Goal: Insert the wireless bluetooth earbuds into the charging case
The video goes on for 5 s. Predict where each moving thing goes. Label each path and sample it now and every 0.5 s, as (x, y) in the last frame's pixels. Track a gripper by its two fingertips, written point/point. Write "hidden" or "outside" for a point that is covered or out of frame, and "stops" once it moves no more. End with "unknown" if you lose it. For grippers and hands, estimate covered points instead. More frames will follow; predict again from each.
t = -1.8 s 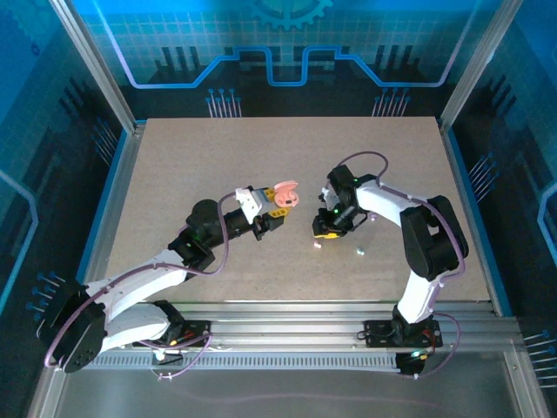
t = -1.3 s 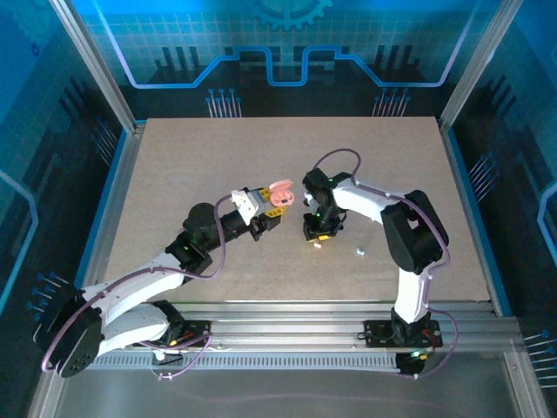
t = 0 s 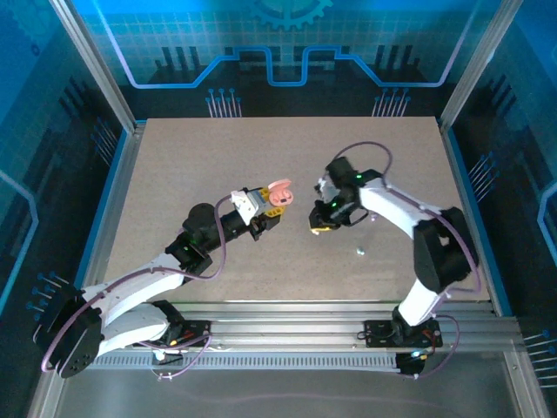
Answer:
pink charging case: (280, 193) (285, 194) (291, 195) stops
pink earbud: (316, 233) (312, 210) (302, 199) (295, 201) (291, 199) (290, 199) (290, 199) (290, 199) (291, 201) (291, 201) hidden
robot's left gripper: (276, 194)/(284, 205) (276, 191)/(284, 202) (288, 197)/(296, 208) stops
robot's right gripper: (311, 228)/(316, 229) (312, 197)/(313, 199) (299, 193)/(301, 194) (294, 196)/(297, 197) (288, 195)/(292, 195) (289, 196)/(295, 196) (289, 196)/(296, 196) (293, 192)/(301, 191) (302, 167)/(316, 167) (291, 181)/(304, 181) (299, 195)/(306, 199)

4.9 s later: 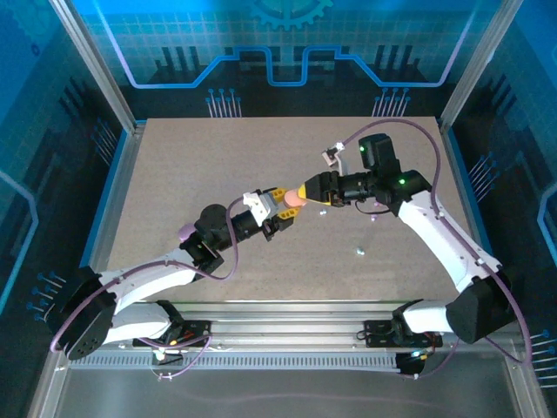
robot's left gripper: (291, 194)/(298, 206) (292, 194)/(299, 206) (288, 188)/(301, 208) (255, 175)/(277, 191) (228, 180)/(251, 186) (216, 191)/(240, 191) (177, 225)/(200, 209) (162, 260)/(185, 238) (173, 262)/(194, 245) (176, 262)/(195, 247) (179, 265)/(195, 252)
robot's right gripper: (300, 194)/(308, 197) (298, 197)/(300, 200) (300, 193)/(302, 195) (305, 195)/(309, 199) (290, 187)/(295, 190) (290, 192)/(302, 197) (299, 176)/(316, 179) (309, 208)/(326, 210) (302, 213)/(319, 215) (300, 214)/(318, 216) (299, 217)/(317, 219)

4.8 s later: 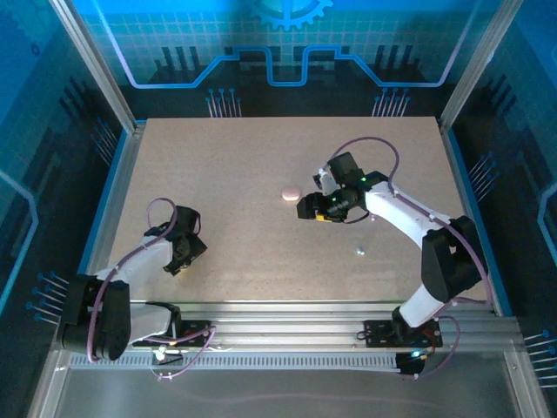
mint green charging case: (184, 260) hidden (285, 241) (289, 245) (292, 249) (292, 249) (292, 249) (292, 249) (295, 232) (297, 216) (299, 209)
robot's left gripper: (177, 264)/(195, 250) (190, 259)/(206, 249) (264, 235)/(281, 233) (283, 248)/(300, 247) (272, 244)/(296, 241) (220, 217)/(244, 213) (214, 211)/(239, 211) (212, 209)/(237, 209) (213, 208)/(238, 208) (264, 192)/(279, 196) (293, 205)/(303, 207)
robot's right gripper: (299, 216)/(317, 218) (300, 218)/(318, 220) (332, 210)/(351, 216) (343, 212)/(361, 219) (333, 213)/(349, 216) (298, 252)/(308, 235) (298, 262)/(301, 242) (291, 256)/(292, 242) (292, 253)/(294, 241) (298, 220)/(302, 207) (296, 213)/(302, 200)

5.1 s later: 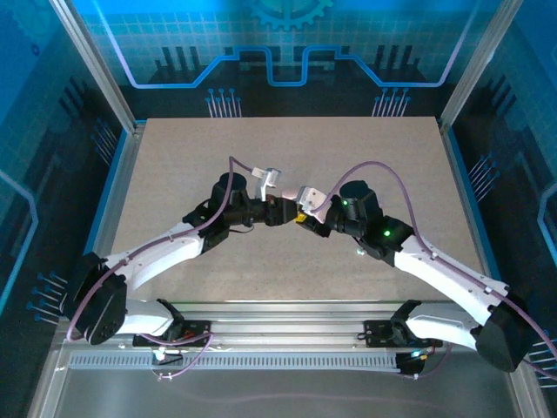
mint green charging case: (299, 207) (303, 202) (303, 196) (302, 194) (298, 200) (294, 207) stops
robot's left gripper: (296, 206)/(303, 207) (298, 201)/(301, 200) (300, 196)/(302, 193) (301, 194)/(302, 192) (292, 194)/(299, 205) (288, 205)/(293, 226) (289, 204)/(295, 224) (292, 204)/(296, 221) stops
robot's right gripper: (296, 213)/(302, 201) (304, 215)/(314, 198) (304, 208)/(313, 191) (304, 202)/(310, 189) (302, 209)/(304, 197) (300, 214)/(300, 203) stops

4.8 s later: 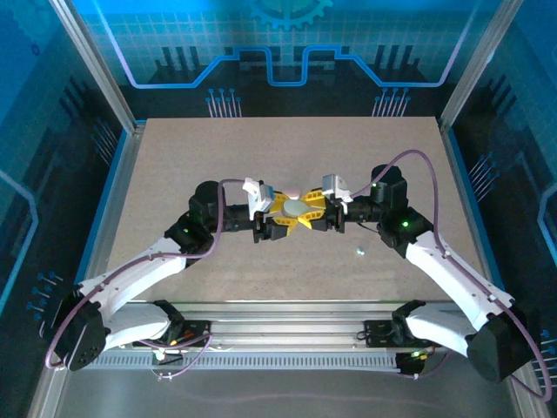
robot's right gripper: (301, 215)/(302, 203) (300, 215)/(301, 204) (300, 217)/(303, 199) (300, 213)/(303, 197) (300, 207)/(304, 191) (302, 201)/(305, 189) (298, 208)/(299, 198) (302, 198)/(308, 180) (349, 191)/(363, 193) (355, 239)/(366, 242) (353, 247)/(363, 248)

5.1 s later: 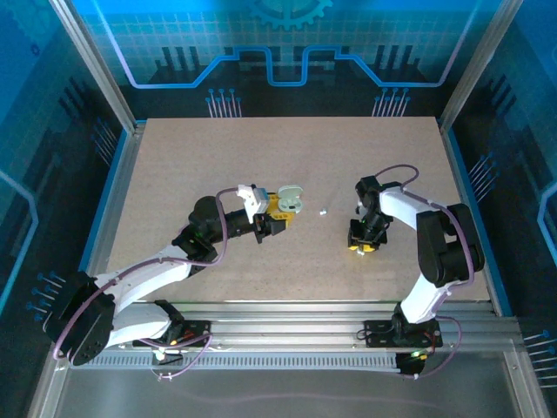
mint green earbud: (360, 252) (360, 252) (360, 252) (352, 246) (318, 222) (318, 214) (316, 206) (302, 205) (296, 203) stops
robot's left gripper: (288, 202)/(293, 213) (288, 202)/(293, 213) (288, 202)/(293, 213) (288, 201)/(293, 212) (284, 199)/(289, 209) (283, 199)/(289, 209) (286, 199)/(292, 209) (296, 199)/(302, 209) stops
robot's right gripper: (353, 248)/(363, 249) (355, 249)/(362, 250) (356, 249)/(362, 250) (350, 243)/(354, 244) (317, 215)/(318, 217) (314, 207)/(315, 210) (317, 199)/(318, 201) (300, 200)/(302, 201) (294, 196)/(297, 198) stops

